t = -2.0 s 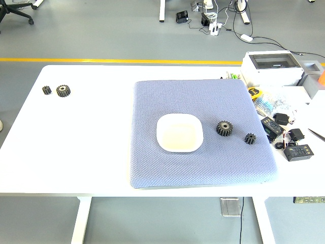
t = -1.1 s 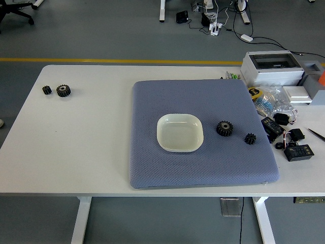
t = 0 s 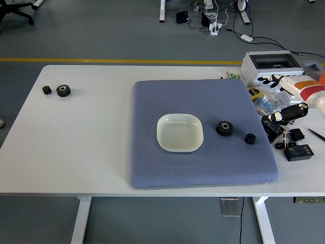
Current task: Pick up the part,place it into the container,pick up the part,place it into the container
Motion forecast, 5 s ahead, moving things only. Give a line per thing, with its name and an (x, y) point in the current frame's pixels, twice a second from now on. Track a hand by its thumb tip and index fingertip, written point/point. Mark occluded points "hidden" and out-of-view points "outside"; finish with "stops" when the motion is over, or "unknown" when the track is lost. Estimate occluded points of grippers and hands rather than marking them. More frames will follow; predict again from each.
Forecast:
small black gear: (250, 139) (250, 139) (250, 139) (250, 139) (250, 139) (250, 139) (251, 138) (251, 135) (235, 115) (198, 110) (177, 115)
white striped robot hand: (262, 118)/(257, 79) (244, 141)/(233, 115) (247, 145)/(240, 126) (249, 146)/(244, 130) (247, 145)/(243, 131) (246, 145)/(245, 134) (247, 144)/(247, 138) (247, 141)/(246, 134) (232, 123)/(230, 114) (195, 117)/(192, 110) (173, 121)/(170, 113)
human hand with ring and bracelet: outside outside outside outside outside outside outside (87, 9)/(90, 15) (119, 29)/(121, 35) (147, 50)/(149, 54) (152, 74)/(154, 79)

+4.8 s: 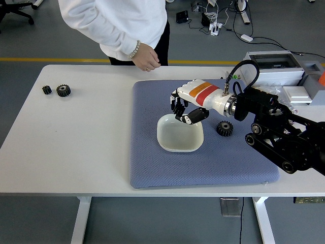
small black gear: (179, 110) (174, 122) (187, 129) (198, 135) (198, 135) (179, 131) stops
white striped robot hand: (176, 117)/(173, 109) (170, 128)/(167, 119) (189, 125)/(184, 111) (208, 126)/(201, 109) (223, 140)/(217, 123) (226, 136)/(221, 121) (222, 138)/(218, 123) (222, 136)/(220, 123) (223, 133)/(222, 121) (216, 121)/(217, 112) (214, 123)/(209, 100)
human hand with ring and bracelet: (158, 61)/(160, 66) (143, 94)/(145, 99) (147, 108)/(147, 116) (159, 120)/(158, 130) (199, 126)/(200, 141) (181, 123)/(180, 135) (122, 52)/(123, 57) (113, 43)/(113, 48) (106, 36)/(105, 40) outside outside

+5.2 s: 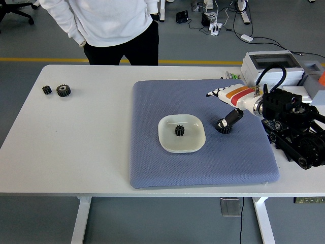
large black gear: (224, 126) (224, 126) (224, 127) (224, 127) (224, 124) (226, 117) (207, 105) (188, 127) (187, 132) (190, 142) (190, 142)
white striped robot hand: (216, 127)/(206, 96) (223, 138)/(217, 112) (224, 137)/(221, 120) (224, 136)/(221, 121) (225, 132)/(222, 118) (225, 126)/(223, 110) (208, 114)/(204, 98) (190, 136)/(183, 120) (188, 141)/(182, 125) (193, 145)/(177, 115) (194, 113)/(186, 79)

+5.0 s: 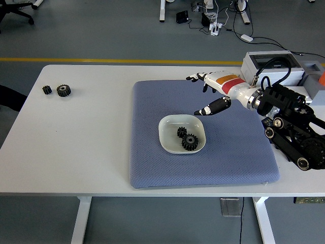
white striped robot hand: (194, 113)/(186, 79) (229, 87)/(224, 65) (270, 73)/(243, 74) (302, 67)/(275, 67) (324, 87)/(319, 87) outside outside outside outside outside outside

